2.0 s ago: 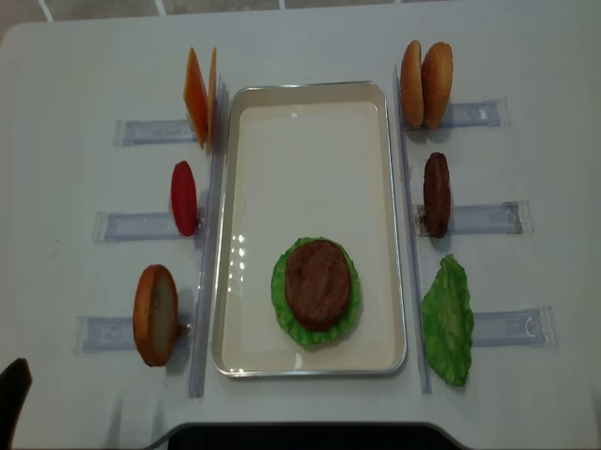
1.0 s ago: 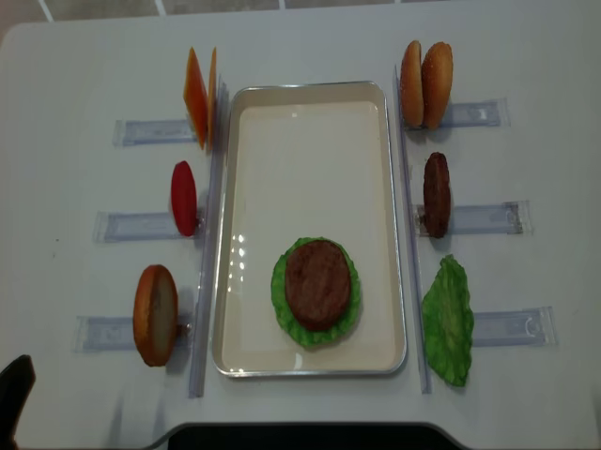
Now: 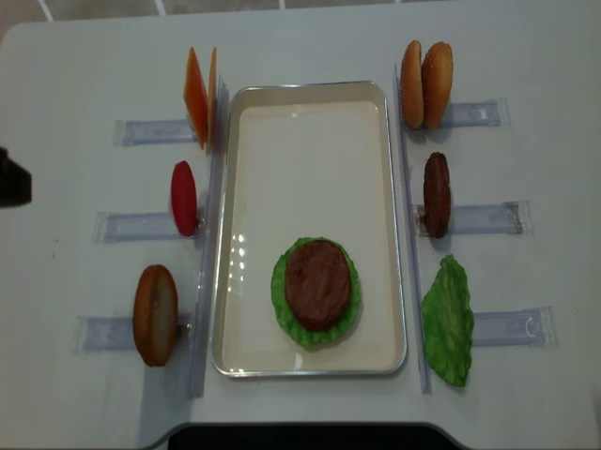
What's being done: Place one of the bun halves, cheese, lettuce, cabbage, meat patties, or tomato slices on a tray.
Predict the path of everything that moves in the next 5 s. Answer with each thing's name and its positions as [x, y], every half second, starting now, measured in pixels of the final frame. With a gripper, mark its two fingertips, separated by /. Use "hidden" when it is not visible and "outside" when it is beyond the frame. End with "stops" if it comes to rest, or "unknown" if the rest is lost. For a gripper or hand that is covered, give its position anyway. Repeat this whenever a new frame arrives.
robot's left gripper: outside/[23, 182] outside/[49, 62] [29, 31]/[74, 23] [50, 10]/[92, 3] [78, 23]/[119, 18] [159, 37]/[203, 35] [190, 60]/[234, 58] [197, 73]/[240, 71] [203, 68]/[245, 64] [211, 46]/[254, 40] [211, 74]/[253, 71]

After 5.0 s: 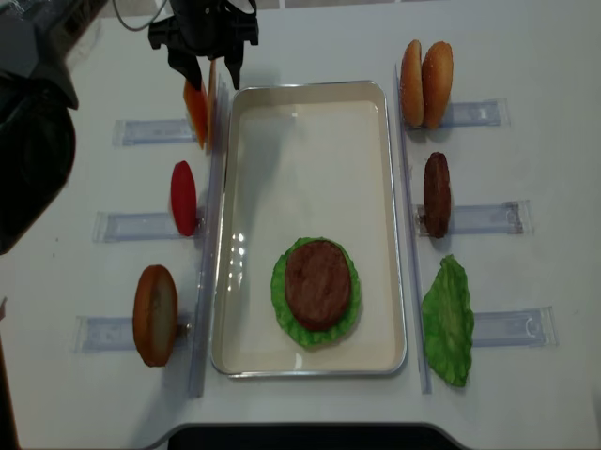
orange cheese slice: [211, 99] [212, 99] [215, 101] [215, 101] [216, 101] [218, 102] [216, 99] [215, 89] [214, 79] [231, 66] [256, 92]
robot's left gripper: [212, 75]/[253, 71] [222, 75]/[244, 73] [223, 75]/[244, 74] [223, 75]/[244, 74] [226, 78]/[246, 77] [231, 88]/[251, 87] [238, 87]/[243, 87] [237, 83]/[240, 83] [229, 66]/[232, 65] [240, 16]/[243, 15] [275, 47]/[278, 45]

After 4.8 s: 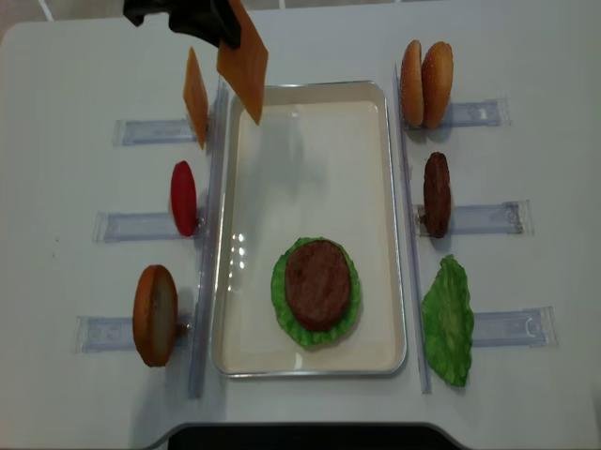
orange cheese slice: [242, 59] [277, 140] [311, 220] [319, 252] [323, 257] [322, 265] [320, 268] [318, 272] stops
robot's left gripper: [257, 25]/[260, 24] [300, 90]/[303, 88] [334, 179]/[336, 178] [336, 224]/[338, 223] [339, 232]/[341, 231] [337, 239]/[339, 238] [335, 242]/[337, 241] [330, 247]/[332, 246] [328, 247]/[329, 246] [326, 247]/[328, 247] [318, 249]/[330, 244]

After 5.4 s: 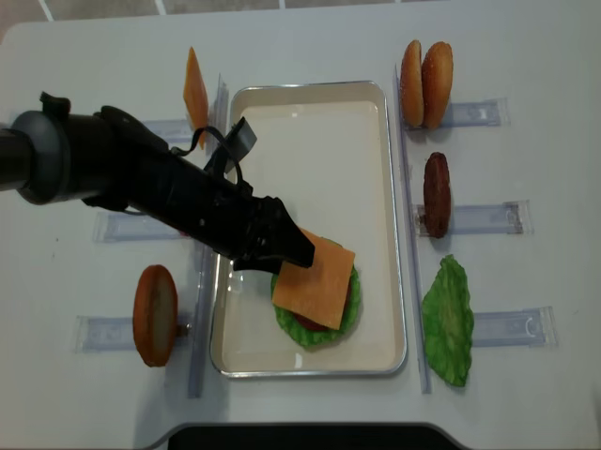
robot's left gripper: [311, 252]/[337, 241] [307, 253]/[335, 241] [295, 253]/[324, 243] [249, 234]/[282, 234] [174, 201]/[214, 206] [94, 184]/[136, 187] [24, 180]/[69, 177] outside/[22, 173] outside/[9, 273] outside/[20, 324] outside/[41, 319]

